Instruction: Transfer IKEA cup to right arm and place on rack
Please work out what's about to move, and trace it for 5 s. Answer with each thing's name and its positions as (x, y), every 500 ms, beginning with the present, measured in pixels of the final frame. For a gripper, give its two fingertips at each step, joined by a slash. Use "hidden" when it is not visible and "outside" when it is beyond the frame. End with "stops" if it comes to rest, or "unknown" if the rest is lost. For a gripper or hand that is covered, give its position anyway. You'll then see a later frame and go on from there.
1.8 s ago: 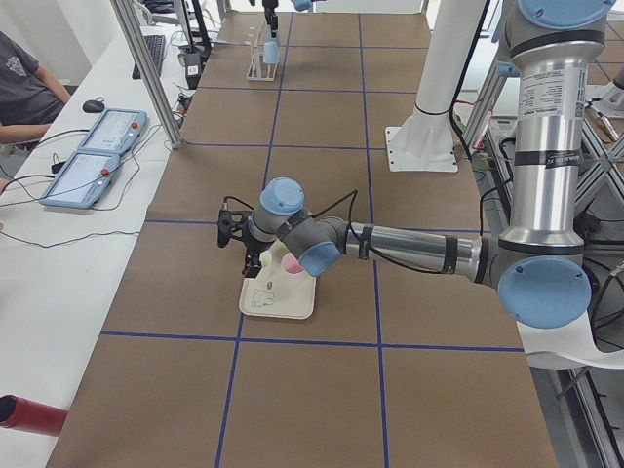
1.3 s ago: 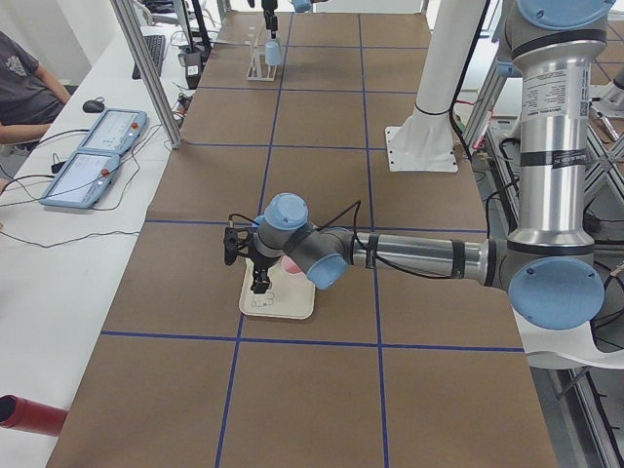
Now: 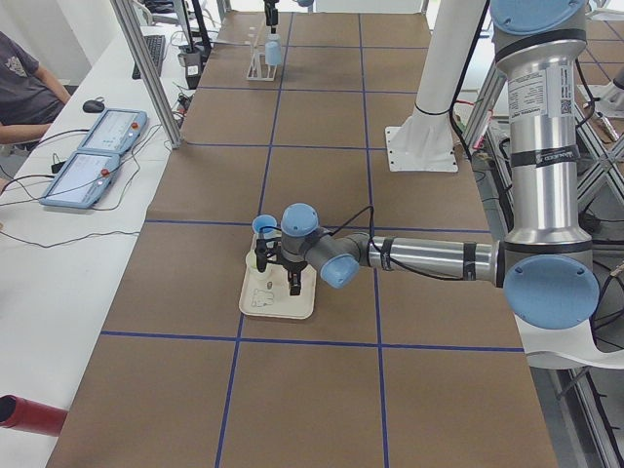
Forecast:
pink cup: (292, 266) (292, 266) hidden hidden hidden hidden hidden hidden hidden (314, 49) (312, 45)
robot's left gripper: (292, 291)/(291, 265) (295, 288)/(294, 268) (297, 265)/(297, 265) (286, 241)/(286, 241) (279, 193)/(278, 192) (297, 133)/(297, 133) (323, 104)/(322, 104) (332, 89)/(332, 89) (330, 72)/(330, 72) (324, 58)/(323, 58) (322, 52)/(321, 52)
robot's right gripper: (273, 34)/(268, 26) (273, 34)/(269, 27) (274, 36)/(269, 29) (273, 37)/(269, 30) (278, 40)/(275, 34) (292, 45)/(292, 44) (299, 37)/(301, 48) (305, 25)/(307, 44) (313, 24)/(315, 45) (320, 23)/(321, 47) (324, 20)/(325, 47)

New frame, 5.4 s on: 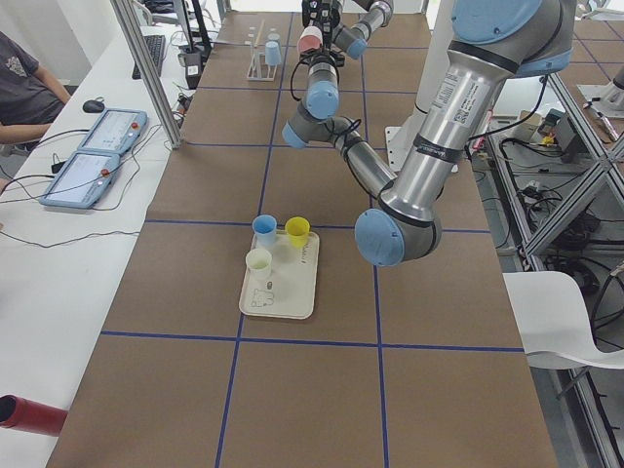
pink cup: (310, 41) (314, 40) (316, 40) (318, 40) (320, 40) (322, 41) (323, 41) (324, 40) (321, 41) (303, 47) (295, 36)
robot's left gripper: (322, 48)/(321, 48) (325, 47)/(324, 47) (328, 46)/(327, 46) (330, 46)/(329, 46) (332, 45)/(331, 45) (333, 45)/(333, 45) (335, 46)/(334, 46) (343, 48)/(328, 47) (351, 60)/(324, 54) (332, 90)/(310, 73) (301, 125)/(285, 102)
robot's right gripper: (322, 22)/(322, 49) (321, 22)/(321, 50) (320, 23)/(321, 51) (321, 23)/(321, 50) (321, 22)/(321, 50) (321, 24)/(321, 50) (321, 28)/(321, 48) (322, 26)/(322, 46) (321, 24)/(320, 44) (307, 37)/(304, 51) (285, 21)/(283, 28)

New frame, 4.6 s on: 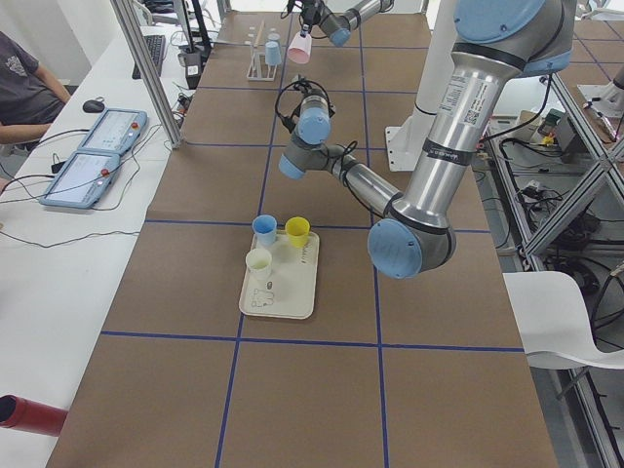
pink cup: (299, 48) (294, 32) (288, 17) (284, 8) (282, 7) (279, 10) (277, 17) (274, 24) (274, 30) (274, 36) (275, 35)
robot's left gripper: (325, 98)/(305, 79) (296, 130)/(281, 107) (270, 151)/(259, 124) (248, 181)/(242, 152) (230, 214)/(228, 184) (230, 247)/(232, 218) (233, 255)/(235, 225) (234, 256)/(236, 226) (234, 255)/(236, 226) (243, 265)/(244, 236) (250, 280)/(252, 251)
robot's right gripper: (302, 37)/(299, 49) (283, 16)/(282, 22) (286, 7)/(284, 7) (287, 5)/(285, 2) (284, 4)/outside (273, 9)/(272, 4) (273, 17)/(273, 13) (274, 21)/(273, 17) (273, 26)/(272, 21) stops

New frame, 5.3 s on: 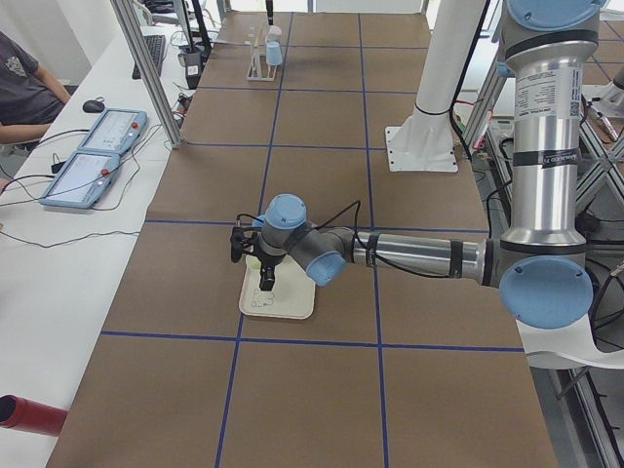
cream cup: (259, 263) (259, 263) (259, 263) (258, 262) (258, 261) (260, 248) (271, 198) (281, 147) (291, 102) (301, 81) (312, 59)
robot's left gripper: (261, 285)/(262, 256) (265, 284)/(265, 257) (258, 285)/(258, 259) (261, 285)/(262, 260) (262, 277)/(262, 268) (253, 255)/(253, 254) (250, 209)/(250, 208) (273, 147)/(273, 146) (304, 104)/(303, 104) (323, 73)/(323, 73) (326, 58)/(325, 58)
robot's right gripper: (271, 25)/(270, 19) (270, 21)/(271, 16) (273, 20)/(273, 15) (274, 22)/(275, 17) (275, 23)/(275, 18) (275, 23)/(275, 18) (276, 24)/(276, 20) (282, 36)/(283, 32) (287, 39)/(290, 43) (296, 27)/(298, 40) (314, 24)/(313, 45)

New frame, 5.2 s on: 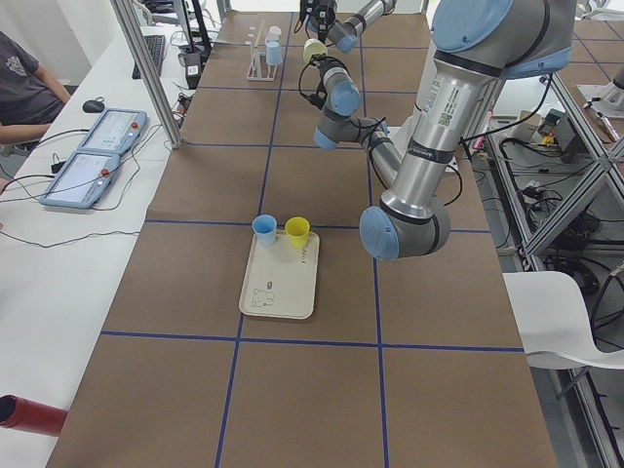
cream cup: (315, 52) (318, 47) (322, 42) (324, 40) (325, 40) (326, 41) (318, 42) (306, 44) (294, 47) (277, 34) (260, 20)
robot's left gripper: (324, 57)/(323, 57) (326, 51)/(326, 51) (333, 47)/(332, 47) (336, 45)/(335, 45) (336, 45)/(335, 45) (336, 44)/(336, 44) (338, 46)/(333, 45) (335, 59)/(313, 46) (304, 108)/(290, 84) (274, 148)/(266, 122) (265, 170)/(260, 147)
robot's right gripper: (319, 24)/(317, 47) (321, 21)/(320, 47) (319, 21)/(319, 48) (319, 23)/(318, 49) (321, 24)/(320, 50) (321, 25)/(321, 50) (321, 27)/(321, 48) (314, 26)/(313, 45) (291, 39)/(288, 49) (271, 27)/(269, 28) (259, 17)/(256, 13)

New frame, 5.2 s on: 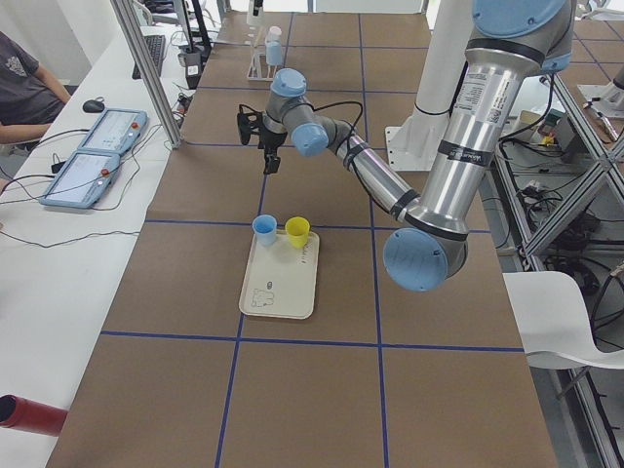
cream cup: (254, 16) (250, 21) (245, 26) (242, 31) (243, 36) (247, 40) (248, 44) (248, 48) stops
yellow cup: (297, 232) (297, 232) (297, 232) (297, 232) (297, 232) (297, 232) (297, 232) (297, 232) (298, 231) (301, 226) (304, 221)
robot's left gripper: (266, 173)/(261, 150) (266, 175)/(262, 152) (266, 175)/(262, 152) (267, 175)/(262, 152) (267, 175)/(262, 152) (271, 187)/(265, 164) (287, 224)/(284, 202) (299, 241)/(295, 220) (301, 246)/(298, 229) (305, 243)/(304, 236) (305, 221)/(305, 220)
robot's right gripper: (255, 16)/(251, 10) (247, 20)/(243, 14) (243, 29)/(240, 22) (240, 34)/(237, 28) (242, 39)/(239, 33) (247, 43)/(244, 37) (249, 45)/(246, 38) (246, 41)/(242, 32) (246, 23)/(242, 16) (262, 18)/(258, 12) (266, 17)/(263, 12)

